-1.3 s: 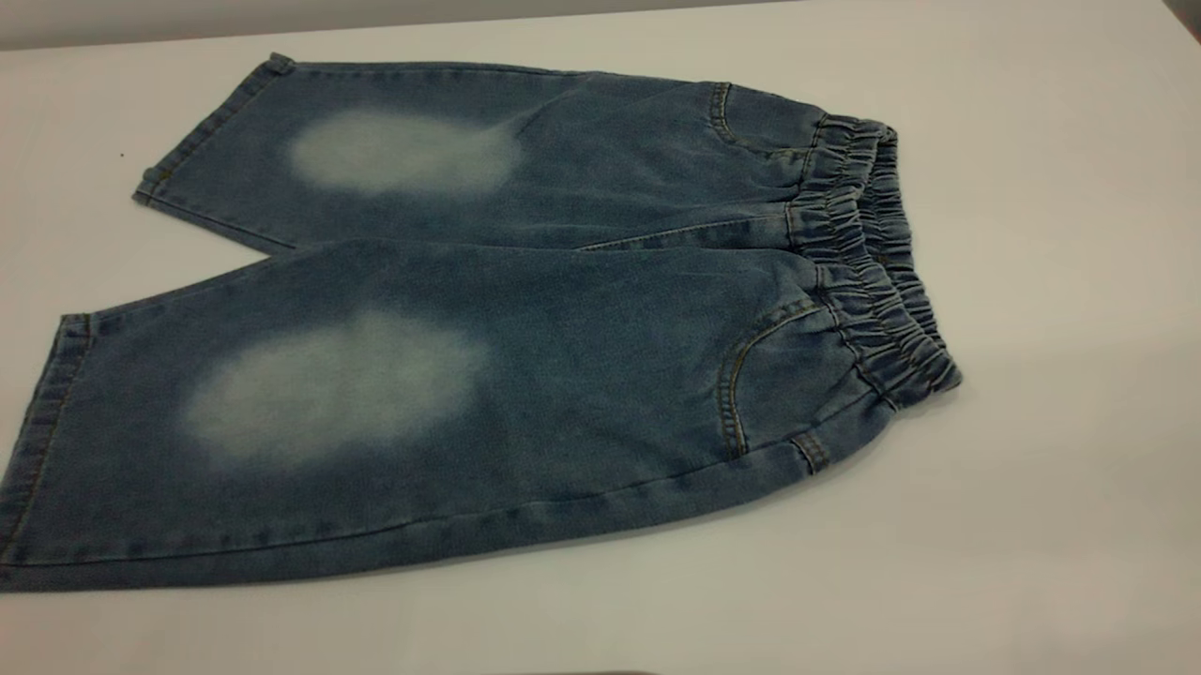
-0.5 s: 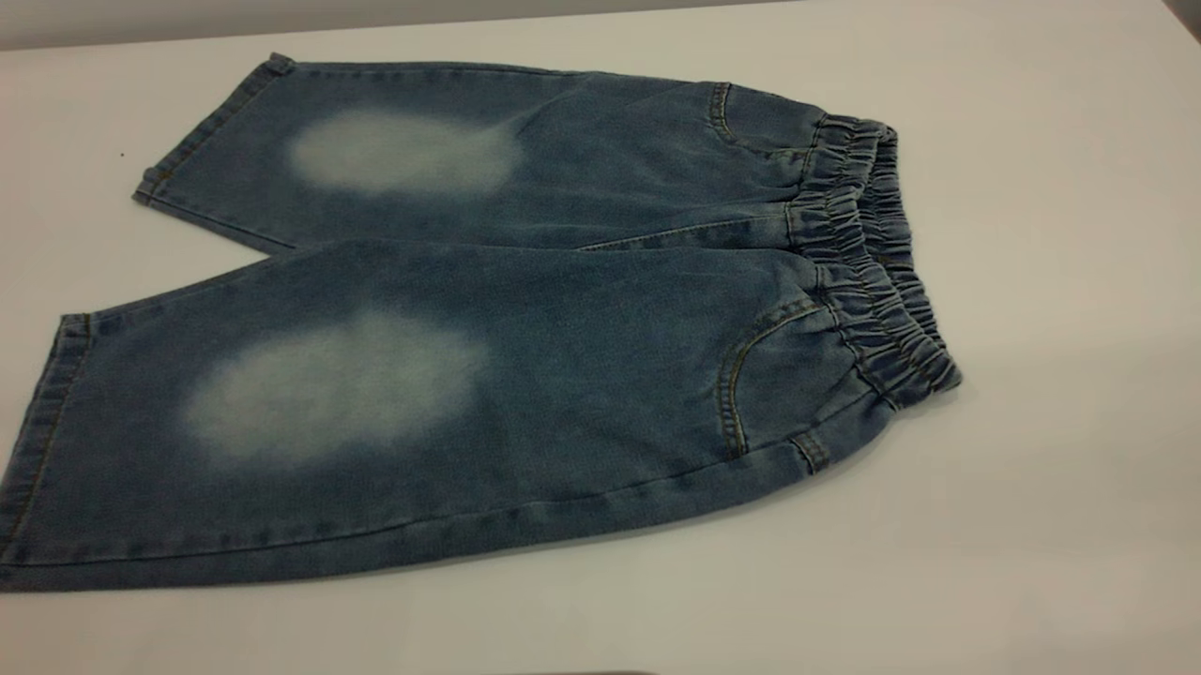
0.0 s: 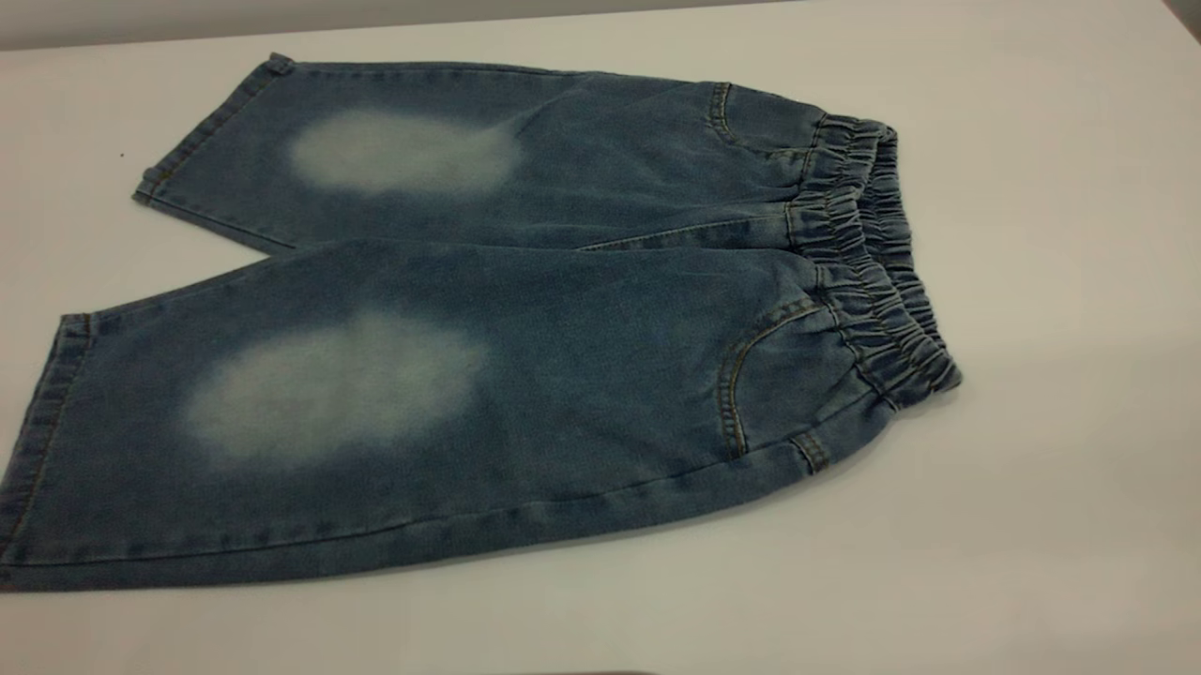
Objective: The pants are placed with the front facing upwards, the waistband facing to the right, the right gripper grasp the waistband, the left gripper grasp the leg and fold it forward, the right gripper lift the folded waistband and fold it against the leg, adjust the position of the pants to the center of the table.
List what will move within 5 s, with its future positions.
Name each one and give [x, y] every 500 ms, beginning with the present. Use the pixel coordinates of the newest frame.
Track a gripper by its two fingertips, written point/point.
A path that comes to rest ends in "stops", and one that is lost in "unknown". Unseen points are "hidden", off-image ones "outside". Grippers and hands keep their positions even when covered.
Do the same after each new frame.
robot's left gripper: outside outside outside outside outside [18, 188]/[107, 195] [53, 185]/[139, 195] [53, 182]/[140, 192] [53, 182]/[140, 192] [18, 190]/[102, 214] outside/[25, 498]
robot's right gripper: outside outside outside outside [1105, 217]/outside [918, 304]/[992, 361] [877, 370]/[945, 418] [860, 334]/[925, 378] [836, 332]/[888, 372] [858, 345]/[862, 348] [856, 343]/[860, 346]

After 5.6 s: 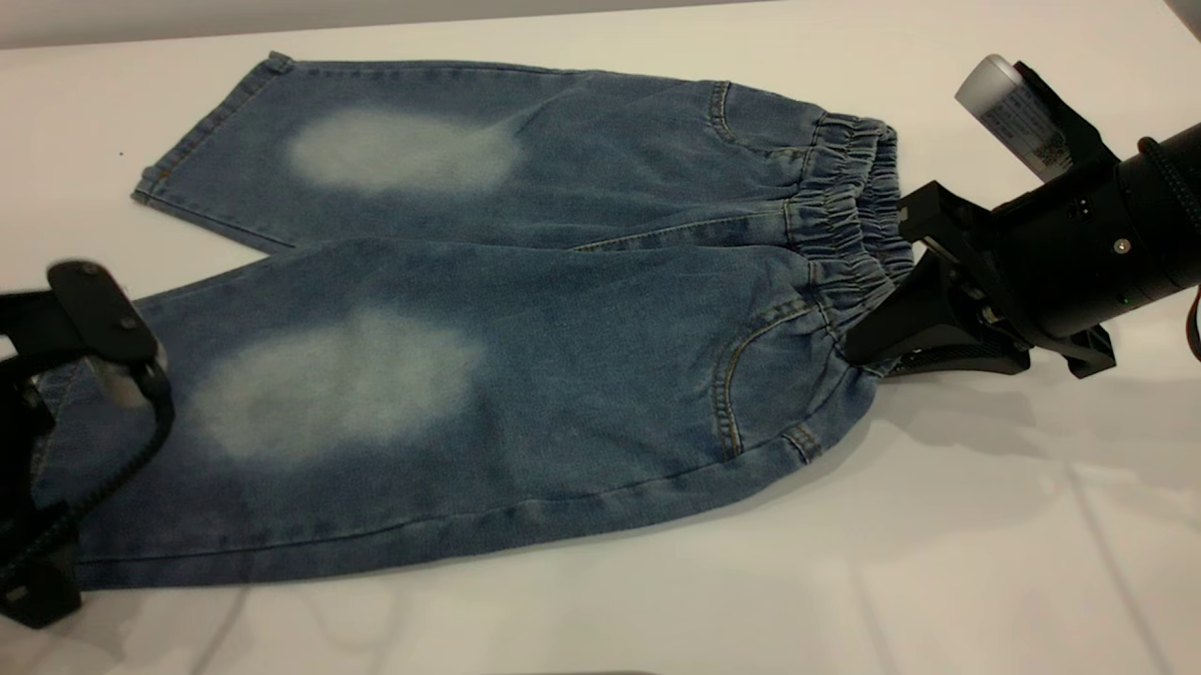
blue denim pants: [465, 324] [462, 324] [467, 301] [497, 282] [537, 266] [552, 250] [567, 234] [580, 229] [590, 229] stops
robot's left gripper: [52, 501]/[87, 570] [67, 527]/[82, 557] [55, 476]/[56, 479] outside outside [141, 23]/[145, 26] [271, 2]/[274, 4] [312, 11]/[316, 14] [358, 9]/[397, 29] [343, 1]/[390, 11] outside
robot's right gripper: [856, 343]/[860, 346] [845, 335]/[849, 338] [827, 310]/[830, 314] [903, 302]/[907, 307] [951, 260]/[954, 267] [935, 216]/[939, 222] [886, 195]/[889, 201] [904, 200]/[908, 207] [909, 182]/[921, 214] [867, 76]/[881, 141] [829, 294]/[900, 371]

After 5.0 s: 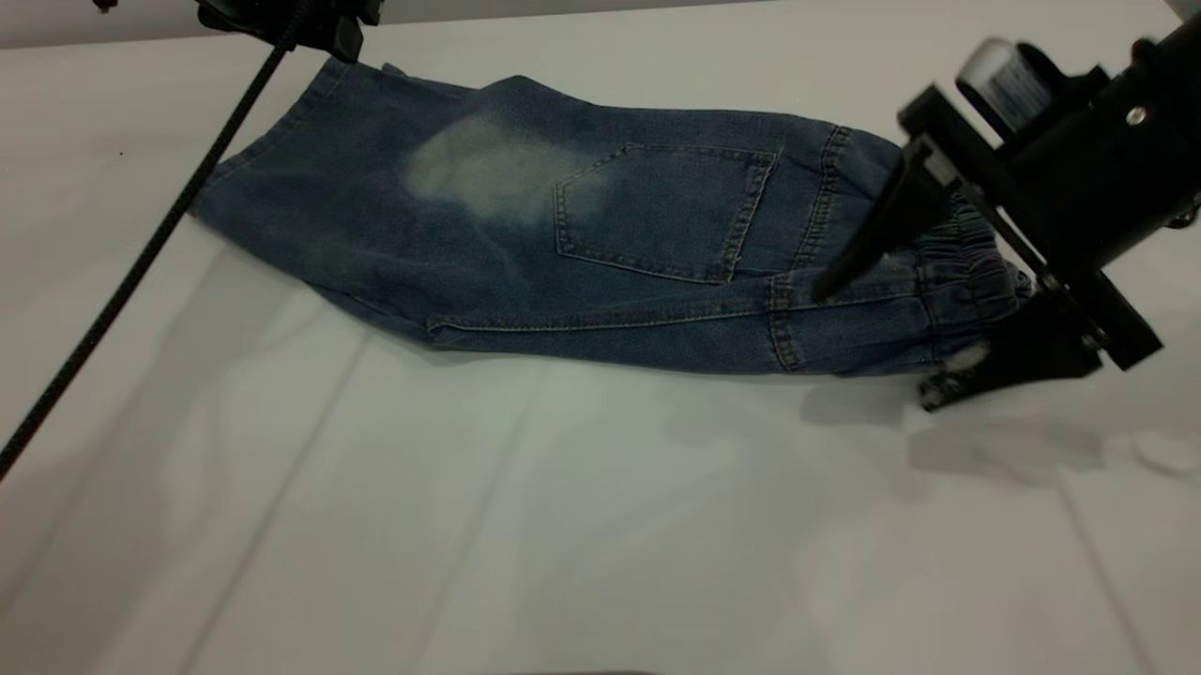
blue denim pants: [597, 227] [600, 221] [608, 217] [594, 196] [603, 192] [599, 201] [556, 209] [525, 219] [499, 229] [493, 229] [488, 229]
robot's left gripper: outside outside/[395, 5] [379, 2]/[427, 14] [547, 89]/[593, 108] [712, 194]/[759, 219] [620, 79]/[664, 105] outside outside outside outside outside
robot's right gripper: [824, 282]/[890, 360] [871, 267]/[936, 342] [913, 274]/[961, 329] [935, 211]/[944, 217] outside outside outside [472, 54]/[482, 56] [352, 90]/[415, 90] [257, 86]/[347, 97] [310, 33]/[401, 55]

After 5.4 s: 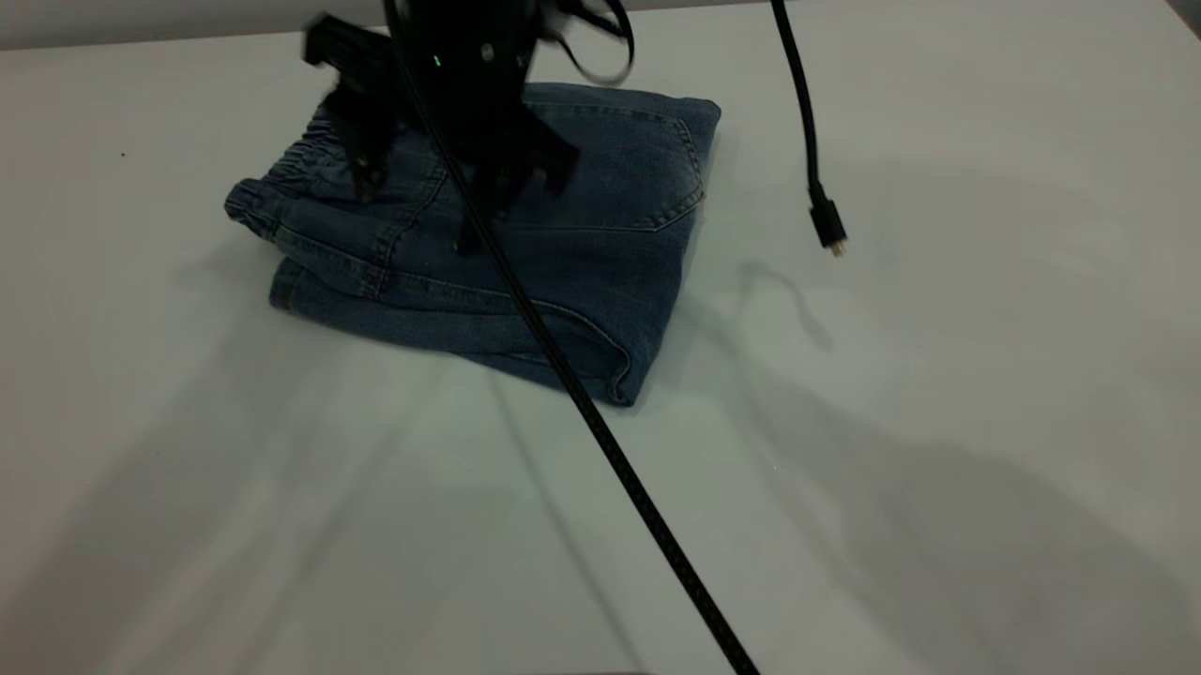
blue denim pants: [488, 229] [505, 232] [521, 235] [535, 233] stops
robot's right gripper: [370, 197]/[437, 232] [409, 246]/[461, 286] [445, 309]/[514, 325] [483, 310]/[556, 307] [295, 16]/[390, 21] outside outside outside outside outside outside

